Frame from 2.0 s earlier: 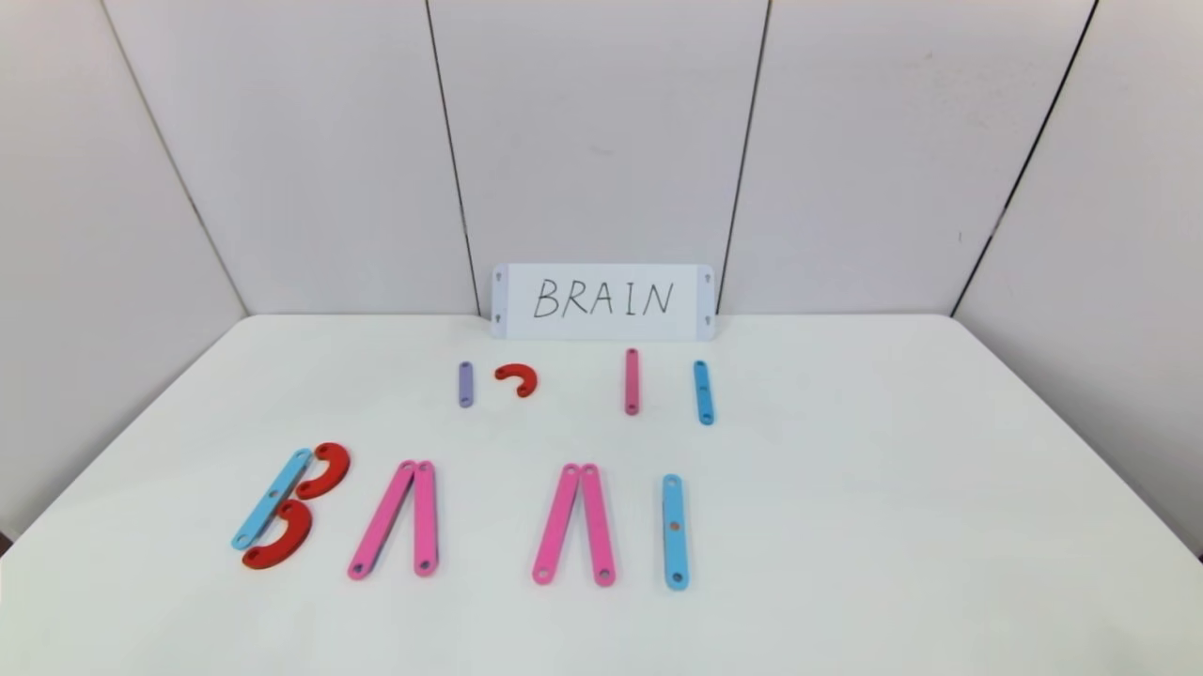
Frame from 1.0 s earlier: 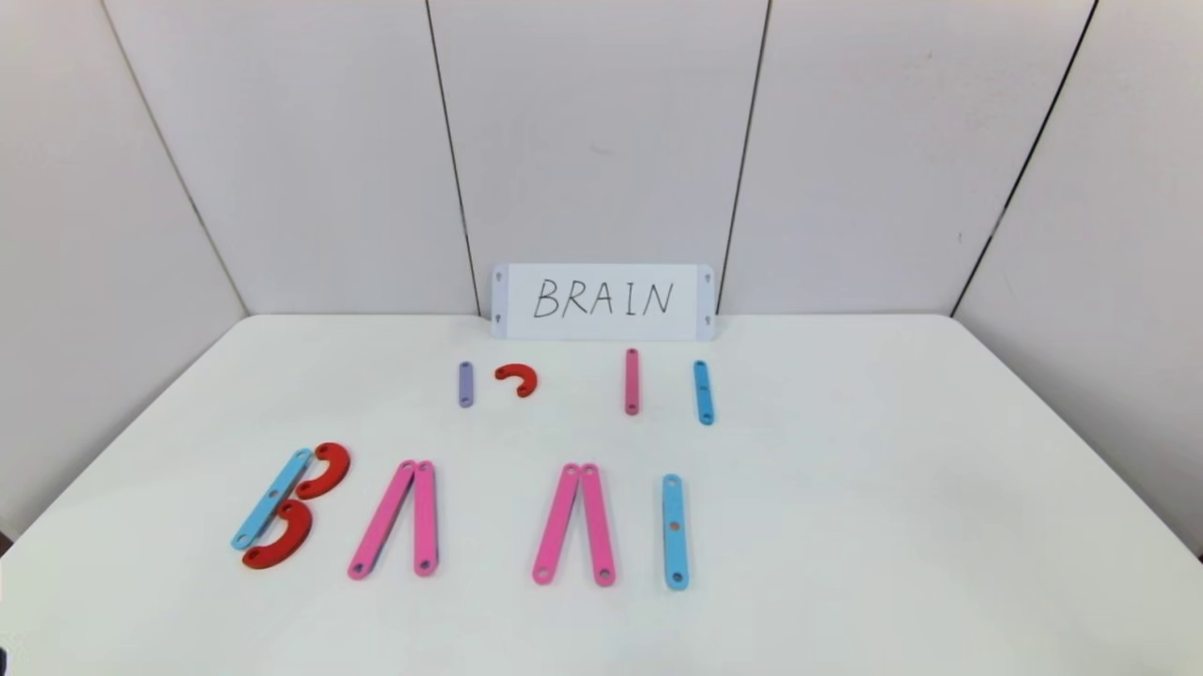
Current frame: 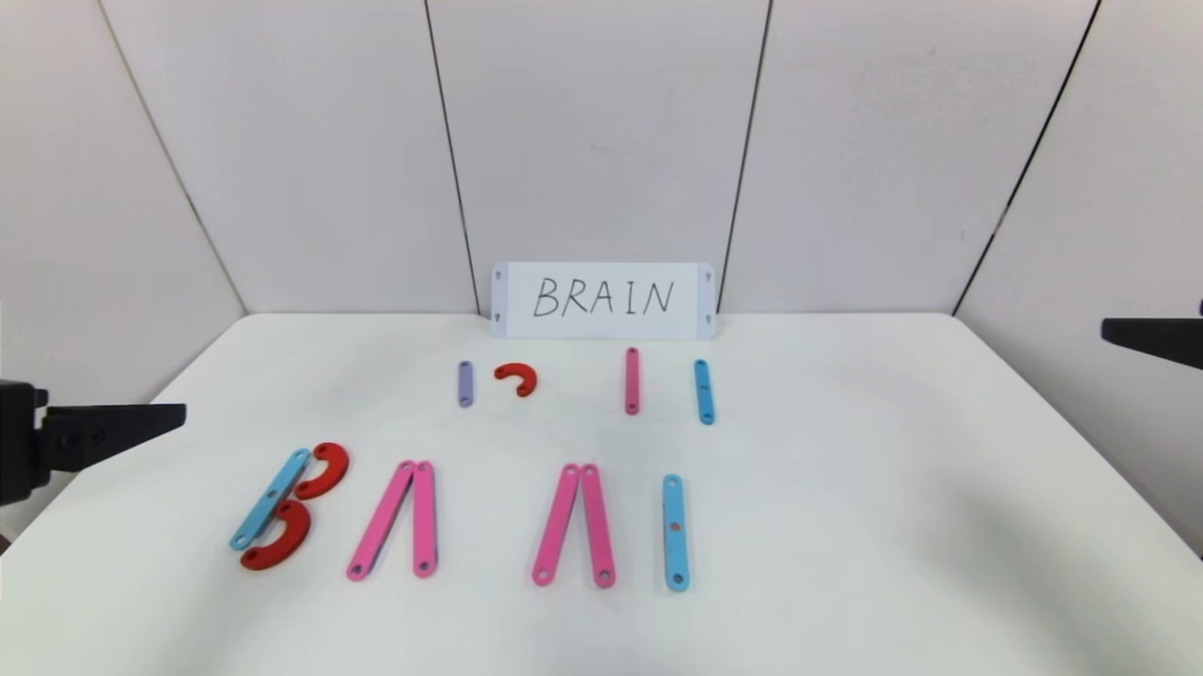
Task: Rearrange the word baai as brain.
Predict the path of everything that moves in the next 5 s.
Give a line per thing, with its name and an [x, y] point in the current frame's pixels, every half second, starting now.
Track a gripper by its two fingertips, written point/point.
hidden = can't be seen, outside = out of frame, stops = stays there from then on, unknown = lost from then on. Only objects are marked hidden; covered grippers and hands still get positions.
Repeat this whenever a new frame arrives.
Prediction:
pink strip: [382, 520] [382, 520] [382, 520] [382, 520] [382, 520] [382, 520] [380, 520] [366, 519] [366, 479] [362, 433] [357, 388]
robot's left gripper: [48, 403]/[178, 413] [190, 438]/[291, 465] [274, 476]/[360, 503] [307, 489]/[388, 512] [318, 503]/[396, 526] [320, 506]/[398, 529] [336, 510]/[390, 526] [360, 517]/[372, 521] [363, 489]/[375, 492] [352, 391]/[364, 392] [351, 370]/[362, 371]
robot's right gripper: [1124, 321]/outside [1003, 334]/[1091, 324] [966, 343]/[1050, 332] [913, 338]/[985, 330] [874, 354]/[942, 345] [871, 359]/[938, 350] [870, 363]/[937, 353] [869, 366]/[937, 356] stops

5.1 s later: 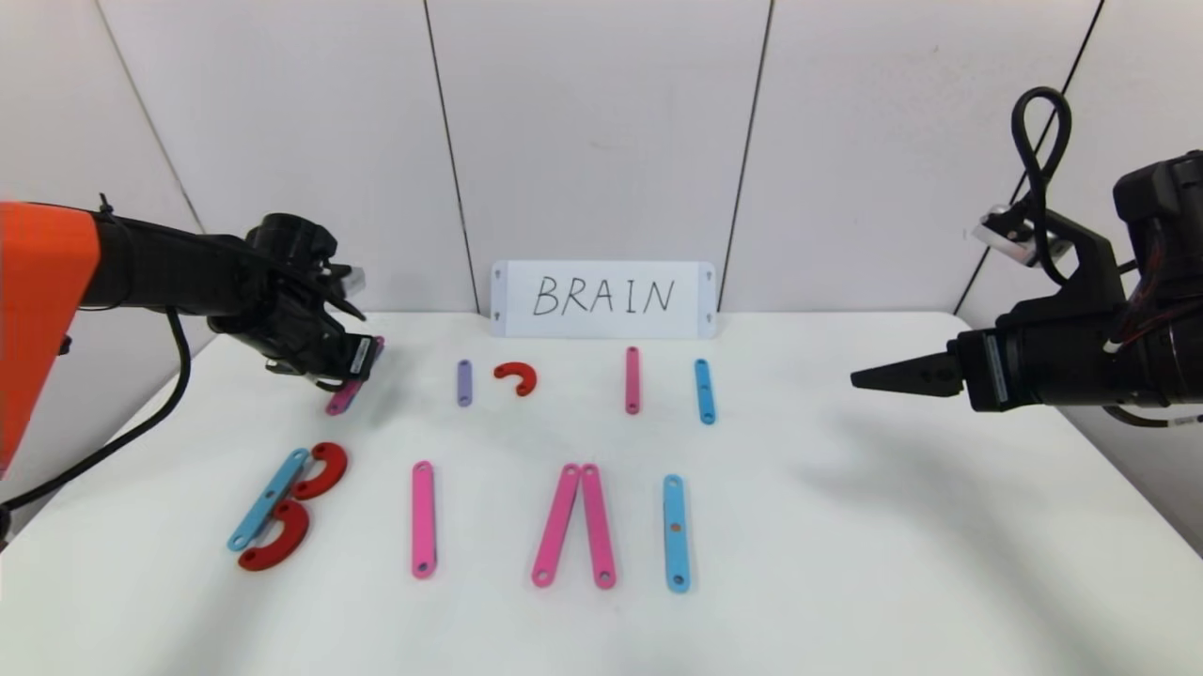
robot's left gripper: [352, 375]/[363, 376] [361, 385]/[371, 387] [350, 386]/[386, 394] [340, 383]/[402, 397] [343, 383]/[405, 395] [330, 375]/[398, 383] [338, 417]/[426, 414] [339, 481]/[436, 472] [358, 495]/[452, 484] [374, 509]/[447, 502] [409, 512]/[423, 511]

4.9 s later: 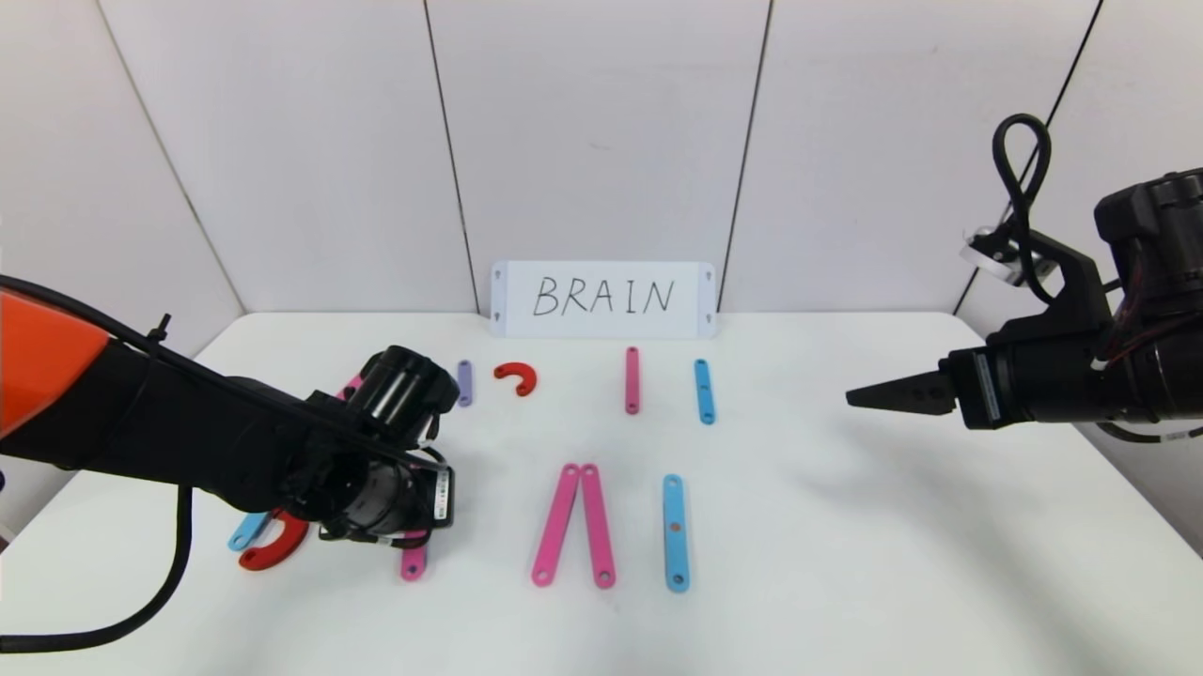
pink strip: [419, 520] [417, 515] [426, 454] [462, 386] [528, 374] [565, 386] [585, 400] [594, 411] stops
robot's left gripper: [404, 512]/[426, 510] [410, 506]/[424, 505] [421, 445]/[435, 446] [458, 366]/[471, 367] [522, 366]/[533, 366] [558, 376]/[569, 374] [578, 390]/[589, 388] [588, 399]/[598, 397] [588, 400]/[599, 398] [575, 403]/[613, 397] [557, 403]/[627, 390]
robot's right gripper: [863, 393]/[929, 382] [867, 388]/[934, 378] [874, 373]/[933, 367] [874, 377]/[933, 371] [874, 379]/[933, 373] [877, 378]/[936, 373] [878, 381]/[937, 375] [875, 373]/[934, 367] stops

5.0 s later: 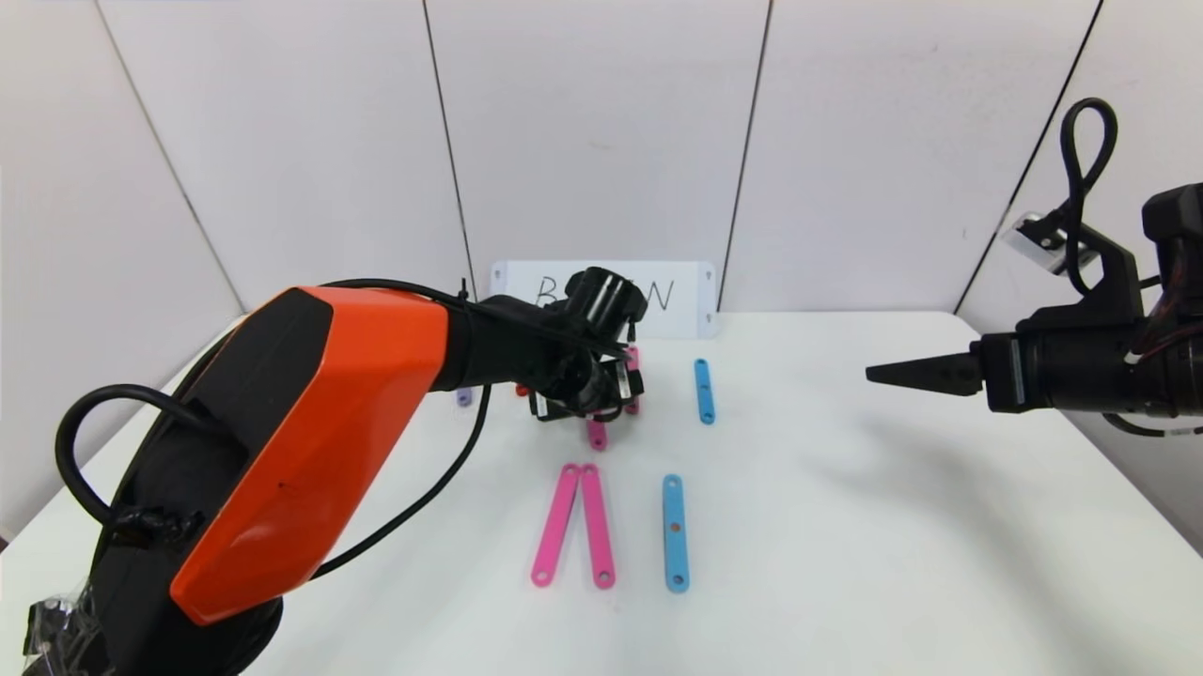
pink strip: hidden hidden [348, 392] [348, 392] [348, 392] [348, 392] [348, 392] [348, 392] [344, 391] [335, 388] [322, 401]
robot's left gripper: [557, 403]/[627, 390] [539, 384]/[611, 370] [497, 353]/[571, 342] [421, 340]/[493, 337] [340, 342]/[412, 339] [311, 368]/[380, 364] [309, 387]/[378, 383] [315, 400]/[377, 396] [335, 402]/[351, 401] [334, 404]/[344, 404] [310, 395]/[322, 394]

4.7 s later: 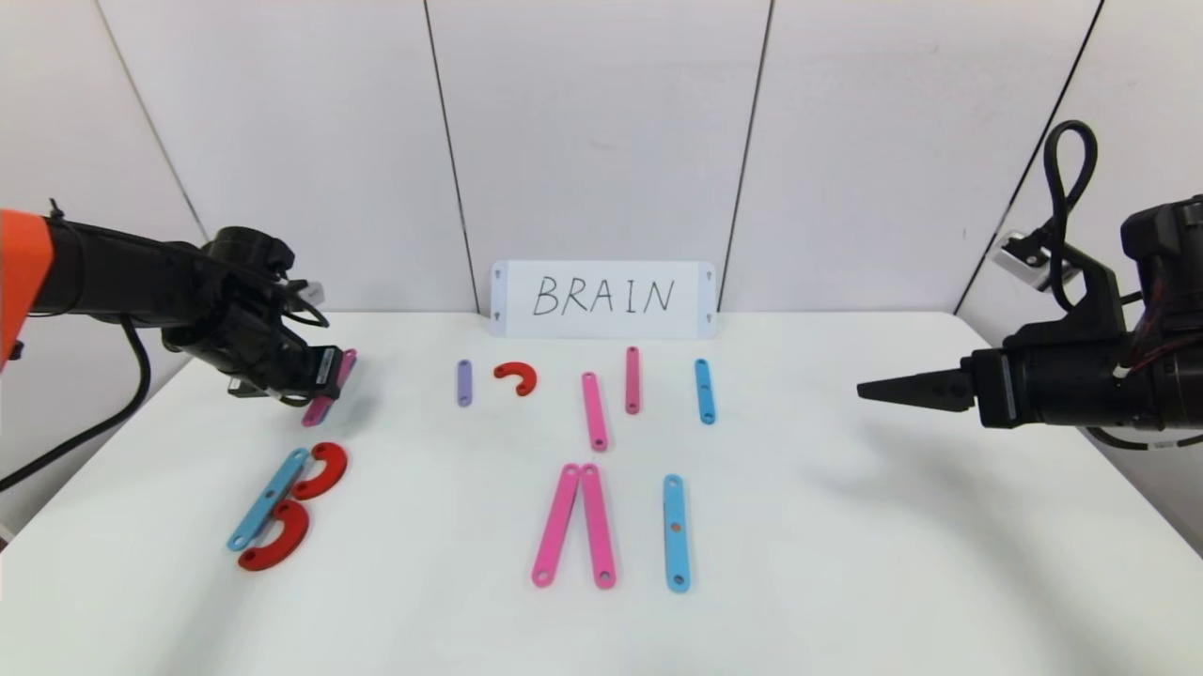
pink strip: [331, 387] [315, 413] [339, 461] [364, 500] [373, 511] [380, 517] stops
robot's left gripper: [323, 396]/[334, 395] [305, 412]/[317, 411] [328, 469]/[341, 468] [354, 508]/[368, 508] [369, 525]/[384, 526] [346, 530]/[413, 533] [346, 491]/[435, 493] [379, 402]/[466, 402] [424, 367]/[505, 361] [457, 363]/[530, 351] [477, 376]/[545, 362]

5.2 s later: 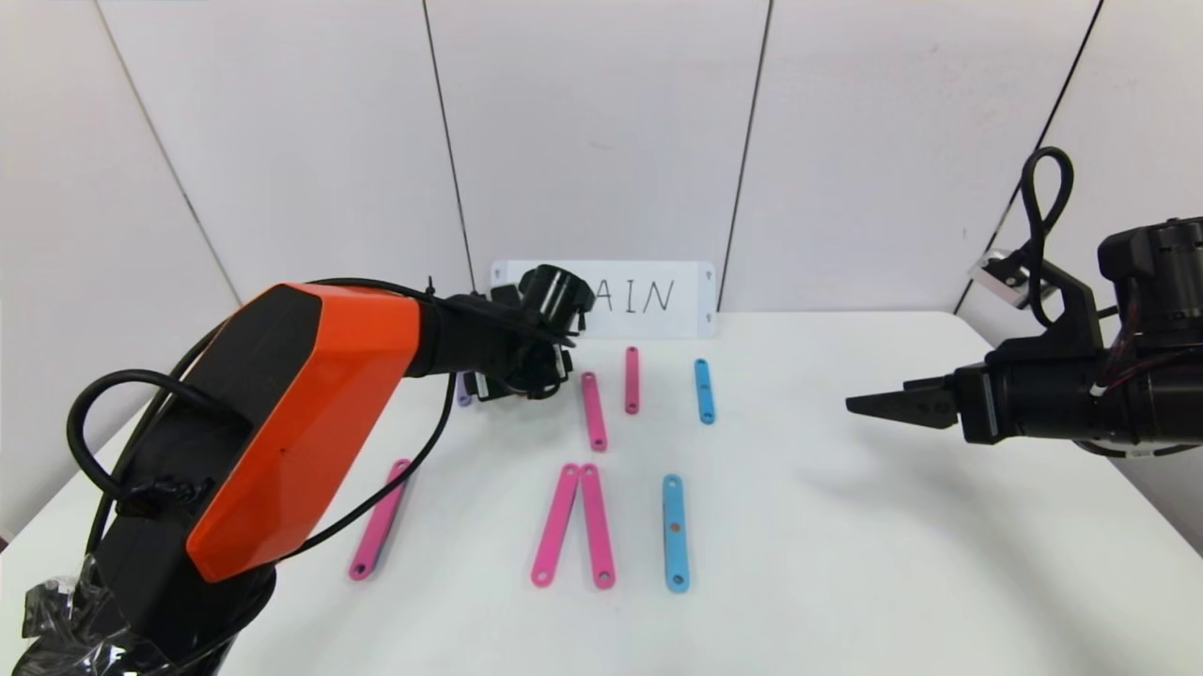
red curved piece: [517, 377] hidden hidden hidden [517, 379] [513, 376] [510, 377] [483, 404] [453, 438] [438, 469] [432, 483]
robot's left gripper: [482, 380]/[549, 365] [481, 380]/[546, 365] [503, 378]/[526, 373] [510, 377]/[520, 375] [509, 369]/[519, 367] [508, 363]/[518, 361] [508, 366]/[519, 365] [485, 379]/[496, 379] [459, 422]/[472, 423] [443, 458]/[455, 460] [444, 469]/[456, 473]

